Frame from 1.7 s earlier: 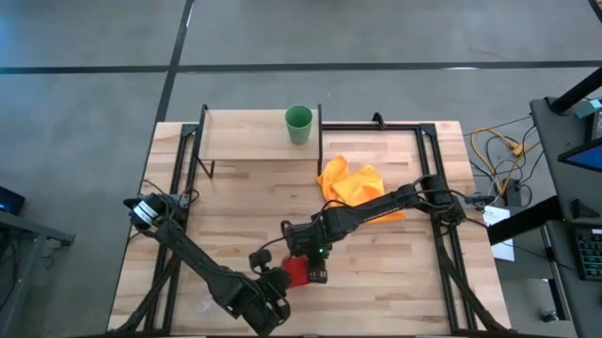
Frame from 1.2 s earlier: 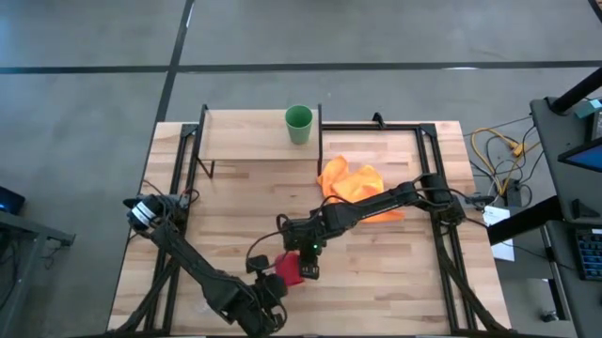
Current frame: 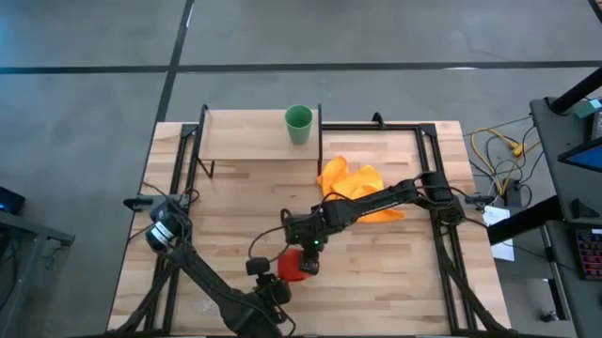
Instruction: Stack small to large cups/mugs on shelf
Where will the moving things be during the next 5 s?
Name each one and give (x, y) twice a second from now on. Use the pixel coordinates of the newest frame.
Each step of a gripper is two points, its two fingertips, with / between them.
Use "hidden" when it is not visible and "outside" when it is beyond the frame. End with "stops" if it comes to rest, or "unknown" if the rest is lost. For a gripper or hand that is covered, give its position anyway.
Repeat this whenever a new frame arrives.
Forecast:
red mug: (293, 266) (291, 263) (290, 260) (282, 249) (268, 207) (253, 159) (251, 132) stops
robot's left gripper: (282, 276)/(283, 279) (277, 266)/(278, 269) (282, 253)/(283, 255) (270, 240)/(270, 240) (253, 210)/(253, 210) (231, 148)/(231, 148) (233, 124)/(233, 124) (241, 124)/(241, 124) (237, 122)/(237, 122) (240, 124)/(240, 124) (243, 122)/(243, 122)
robot's right gripper: (301, 263)/(303, 258) (304, 267)/(305, 262) (300, 270)/(301, 265) (297, 266)/(297, 261) (296, 226)/(296, 221) (300, 203)/(301, 198) (293, 185)/(296, 180) stops

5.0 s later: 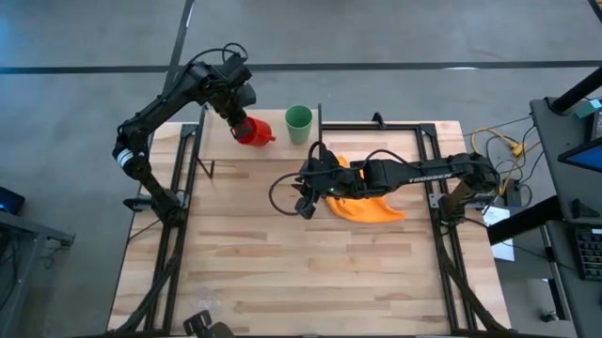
clear glass cup: (206, 303) (206, 303) (206, 303) (206, 303) (206, 303) (206, 303) (206, 303) (206, 303) (205, 302) (204, 301) (204, 255)
robot's left gripper: (243, 122)/(243, 122) (242, 127)/(242, 127) (244, 122)/(246, 126) (246, 110)/(249, 115) (226, 150)/(229, 154) (206, 215)/(207, 219) (206, 261)/(206, 267) (207, 283)/(206, 289) (209, 291)/(207, 298) (203, 284)/(203, 289) (200, 242)/(200, 242)
robot's right gripper: (292, 184)/(295, 180) (293, 184)/(295, 180) (295, 185)/(297, 181) (295, 185)/(297, 181) (296, 184)/(298, 180) (306, 186)/(308, 181) stops

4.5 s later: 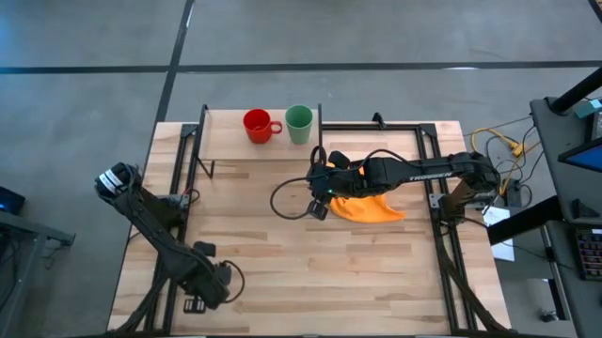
clear glass cup: (204, 301) (204, 255) (215, 176) (220, 155) (222, 138) stops
robot's left gripper: (203, 284)/(203, 289) (200, 242)/(200, 242) (206, 169)/(206, 169) (210, 136)/(210, 136) (211, 130)/(211, 130) (207, 121)/(210, 124) (207, 106)/(212, 111) (180, 124)/(184, 128) (154, 153)/(155, 160) (162, 176)/(162, 183) (196, 173)/(196, 180)
robot's right gripper: (308, 187)/(310, 182) (307, 186)/(309, 182) (304, 186)/(307, 182) (304, 186)/(307, 182) (304, 186)/(307, 182) (304, 185)/(307, 181) (310, 177)/(312, 172) (338, 182)/(339, 177) (359, 187)/(359, 182) (378, 200)/(376, 195) (379, 208)/(378, 204)

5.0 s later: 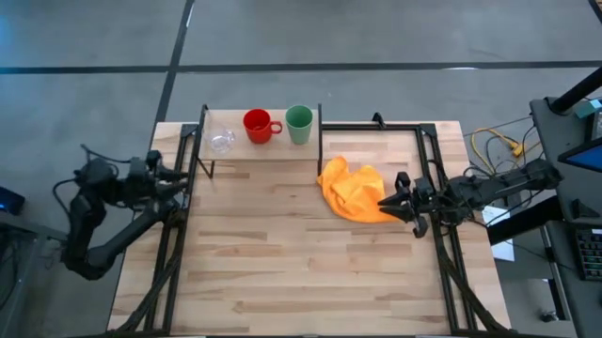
robot's left gripper: (194, 173)/(194, 180) (213, 168)/(213, 174) (231, 173)/(231, 178) (232, 169)/(233, 173) stops
robot's right gripper: (379, 208)/(377, 204) (385, 205)/(384, 201) (385, 202)/(384, 197) (382, 194)/(383, 190) stops

